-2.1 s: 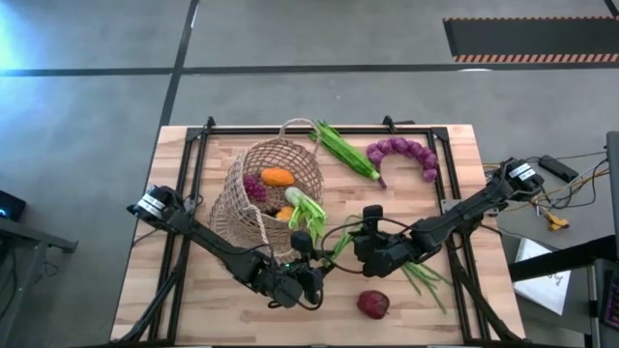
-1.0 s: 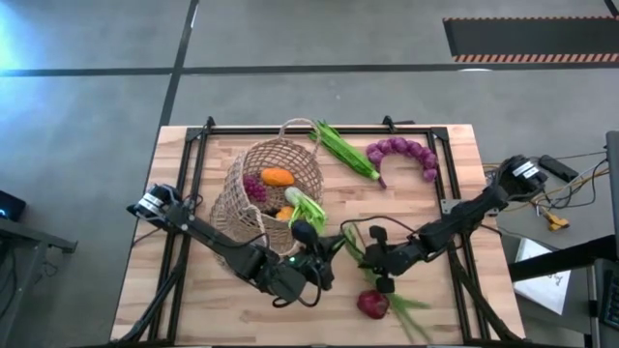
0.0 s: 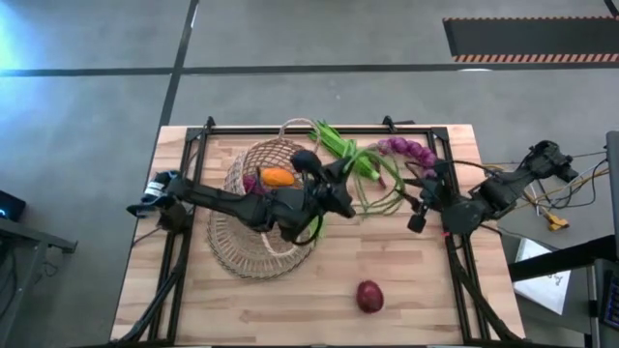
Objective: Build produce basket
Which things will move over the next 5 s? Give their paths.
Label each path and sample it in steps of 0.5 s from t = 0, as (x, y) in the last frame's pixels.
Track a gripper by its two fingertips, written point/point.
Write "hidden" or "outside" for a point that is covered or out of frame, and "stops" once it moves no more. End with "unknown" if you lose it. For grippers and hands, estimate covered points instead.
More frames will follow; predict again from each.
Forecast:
long green beans: (373, 177) (370, 175) (372, 185) (365, 197) (367, 201) (360, 198) (342, 189) (311, 164) (304, 170) (298, 176) (293, 181)
robot's left gripper: (350, 157)/(351, 158) (344, 143)/(345, 145) (367, 199)/(367, 200) (355, 219)/(355, 221) (345, 231)/(345, 232) (338, 242)/(338, 243) (315, 229)/(316, 232) (277, 217)/(287, 228) (256, 222)/(267, 236) stops
robot's right gripper: (399, 189)/(402, 181) (374, 223)/(376, 211) (361, 230)/(357, 218) (360, 225)/(351, 204) (382, 220)/(369, 196) (357, 197)/(353, 181) (342, 181)/(342, 180) (303, 158)/(303, 157) (267, 169)/(267, 168) (266, 181)/(266, 175) (284, 190)/(282, 175)

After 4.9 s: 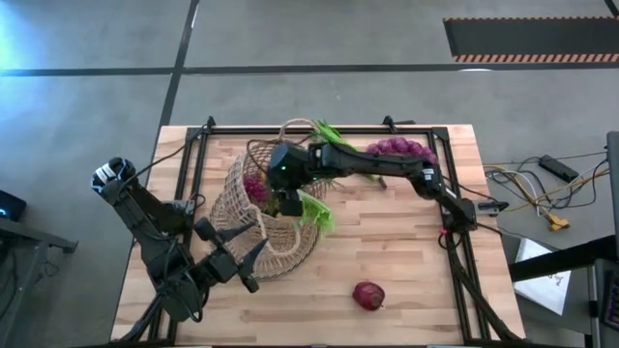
long green beans: (293, 181) (294, 182) (295, 182) (294, 181) (294, 177) (294, 168) (293, 160) (294, 157) (296, 161) (298, 170) (297, 173)
robot's left gripper: (256, 223)/(267, 237) (258, 225)/(268, 238) (265, 203)/(276, 214) (272, 183)/(286, 199) (272, 168)/(287, 182) (274, 161)/(275, 162) (267, 147)/(267, 147) (263, 153)/(263, 153) (260, 152)/(268, 156) (276, 154)/(286, 166) (297, 219)/(302, 235)
robot's right gripper: (279, 190)/(278, 176) (301, 191)/(298, 175) (299, 204)/(294, 189) (299, 204)/(293, 189) (299, 202)/(294, 187) (306, 208)/(300, 193) (313, 211)/(306, 197) (326, 210)/(319, 196) (346, 207)/(339, 191) (360, 216)/(354, 200) (374, 183)/(379, 170)

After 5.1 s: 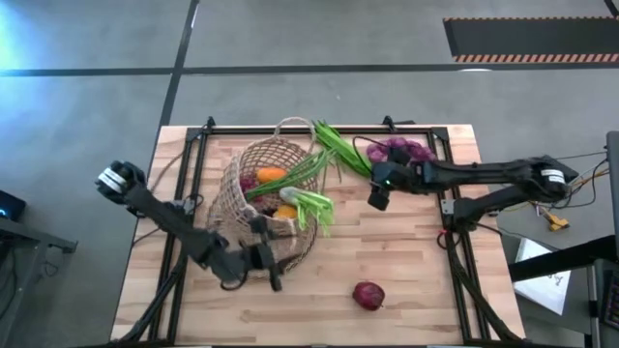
corn in green husk: (343, 151) (347, 152) (350, 153) (360, 147) (374, 149) (379, 201) (372, 222) (360, 223) (348, 224) (343, 227) (335, 249)
robot's left gripper: (299, 234)/(304, 249) (302, 248)/(307, 263) (307, 250)/(312, 267) (305, 256)/(310, 275) (313, 251)/(317, 270) (336, 236)/(337, 255) (347, 198)/(348, 230) (362, 211)/(361, 244) (366, 214)/(365, 242) (361, 228)/(360, 240) (355, 247)/(355, 248)
robot's right gripper: (369, 181)/(375, 168) (345, 164)/(352, 147) (345, 159)/(349, 148) (361, 146)/(363, 143) (380, 151)/(382, 148) (390, 211)/(388, 207) (382, 223)/(380, 218) (366, 223)/(364, 219) (351, 213)/(349, 208) (352, 217)/(348, 207) (366, 215)/(361, 198)

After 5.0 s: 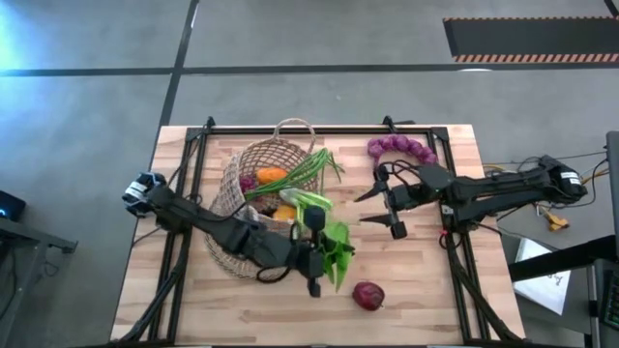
corn in green husk: (335, 249) (308, 195) (291, 184) (275, 172) (275, 165) stops
robot's left gripper: (355, 247)/(355, 248) (326, 185)/(327, 186) (303, 146)/(303, 146) (281, 148)/(282, 149) (271, 136)/(282, 148) (279, 147)/(289, 161) (300, 224)/(305, 243) (331, 283)/(330, 303) (345, 290)/(342, 309) (351, 292)/(349, 309) (353, 290)/(353, 304)
robot's right gripper: (366, 215)/(361, 198) (389, 244)/(381, 228) (390, 242)/(383, 226) (390, 243)/(383, 227) (390, 243)/(383, 228) (382, 239)/(376, 224) (373, 231)/(370, 217) (392, 278)/(388, 264) (398, 319)/(396, 303) (378, 319)/(380, 296) (367, 312)/(371, 290)

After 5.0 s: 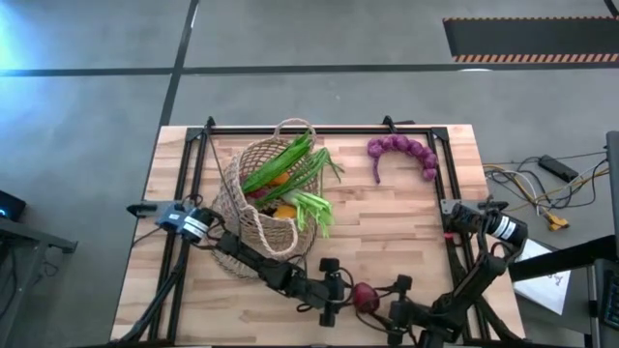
red onion: (365, 298) (356, 292) (352, 290) (351, 292) (351, 291) (353, 286) (332, 261) (276, 204) (263, 202) hidden hidden
robot's left gripper: (353, 290)/(353, 304) (343, 289)/(343, 301) (336, 290)/(336, 302) (341, 289)/(341, 301) (343, 288)/(343, 300) (347, 299)/(346, 313) (283, 295)/(288, 309) (261, 293)/(268, 306) (260, 294)/(266, 308) (260, 294)/(266, 307) (302, 275)/(306, 288)
robot's right gripper: (367, 312)/(371, 290) (367, 301)/(371, 286) (367, 292)/(367, 291) (366, 294)/(366, 292) (363, 291)/(363, 289) (367, 287)/(367, 287) (358, 255)/(358, 255) (301, 188)/(301, 188) (278, 209)/(278, 209) (277, 198)/(273, 190) (344, 186)/(342, 180)

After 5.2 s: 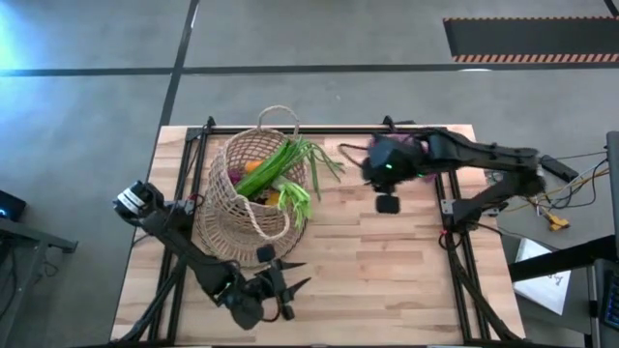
purple garlic string: (402, 154) (402, 154) (402, 154) (396, 151) (370, 142) (321, 136) (273, 142) (248, 131) (255, 164) (258, 168) (258, 162)
robot's left gripper: (306, 264)/(310, 277) (294, 263)/(296, 274) (285, 268)/(287, 280) (281, 267)/(283, 278) (278, 270)/(280, 282) (256, 272)/(255, 286) (247, 272)/(245, 287) (252, 280)/(250, 295) (253, 280)/(251, 295) (252, 265)/(253, 281) (258, 255)/(260, 269)
robot's right gripper: (369, 181)/(369, 176) (383, 183)/(385, 176) (369, 179)/(373, 172) (373, 174)/(374, 172) (370, 160)/(370, 160) (369, 144)/(369, 143) (315, 148)/(315, 148) (282, 128)/(282, 127) (297, 179)/(297, 178) (318, 158)/(318, 158) (308, 161)/(308, 161)

